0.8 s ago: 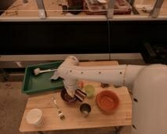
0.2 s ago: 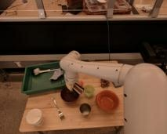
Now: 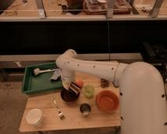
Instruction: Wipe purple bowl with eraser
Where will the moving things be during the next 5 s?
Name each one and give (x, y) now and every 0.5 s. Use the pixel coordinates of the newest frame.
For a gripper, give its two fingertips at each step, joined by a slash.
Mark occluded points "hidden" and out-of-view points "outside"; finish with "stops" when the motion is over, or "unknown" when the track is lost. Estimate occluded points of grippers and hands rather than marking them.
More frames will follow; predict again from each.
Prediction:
striped eraser: (75, 88) (67, 92) (71, 97) (77, 97) (76, 92) (73, 89) (67, 93) (73, 94) (79, 95) (81, 93) (74, 93)
robot's right gripper: (69, 86)/(68, 88) (60, 90)/(59, 91) (64, 96)/(63, 98) (71, 96)/(70, 97) (75, 89)/(73, 91) (67, 87)/(66, 88) (62, 90)/(60, 92) (63, 94)/(62, 96) (73, 94)/(72, 96) (77, 90)/(75, 91) (71, 86)/(70, 87)

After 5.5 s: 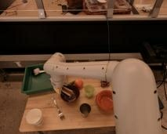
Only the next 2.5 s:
striped eraser: (67, 92) (66, 98) (74, 95) (82, 91) (79, 88) (75, 86)
robot's right gripper: (61, 90)/(60, 91) (60, 97)/(59, 98) (70, 95)/(69, 97) (77, 90)/(76, 92) (76, 84)/(74, 85) (68, 84)/(67, 86)

